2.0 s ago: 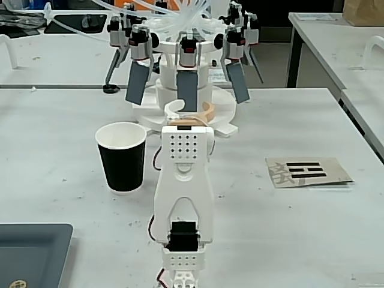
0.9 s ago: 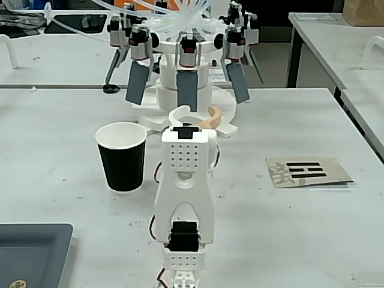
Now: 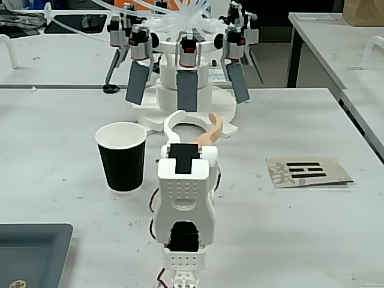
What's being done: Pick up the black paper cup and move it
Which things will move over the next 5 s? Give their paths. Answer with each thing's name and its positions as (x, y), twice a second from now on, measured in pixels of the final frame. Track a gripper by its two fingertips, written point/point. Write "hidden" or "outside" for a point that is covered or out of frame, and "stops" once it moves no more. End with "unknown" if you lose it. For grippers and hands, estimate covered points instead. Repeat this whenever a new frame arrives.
white and tan robot gripper: (184, 113)/(211, 115) (167, 117)/(208, 119) (139, 117)/(192, 115) (107, 127)/(177, 117) (91, 137)/(164, 124) (82, 134)/(154, 119) (80, 136)/(151, 122) (79, 139)/(148, 126) (77, 143)/(145, 129) (81, 144)/(143, 131) (95, 143)/(143, 131)

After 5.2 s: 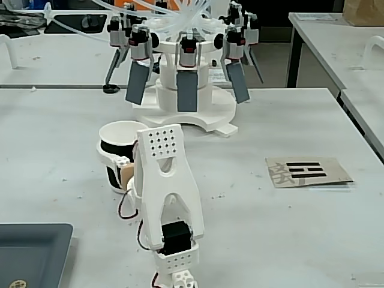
black paper cup: (125, 155) (128, 153) (130, 149) (132, 145) (139, 143) (152, 139) (170, 135) (186, 133) (186, 125) (186, 117) (186, 114)
white and tan robot gripper: (101, 142)/(143, 131) (109, 138)/(144, 130) (112, 136)/(146, 127) (113, 131)/(150, 124) (118, 128)/(157, 121) (131, 123)/(172, 118) (148, 118)/(189, 116) (166, 115)/(206, 116) (168, 108)/(205, 109) (168, 102)/(204, 103) (169, 99)/(204, 101)

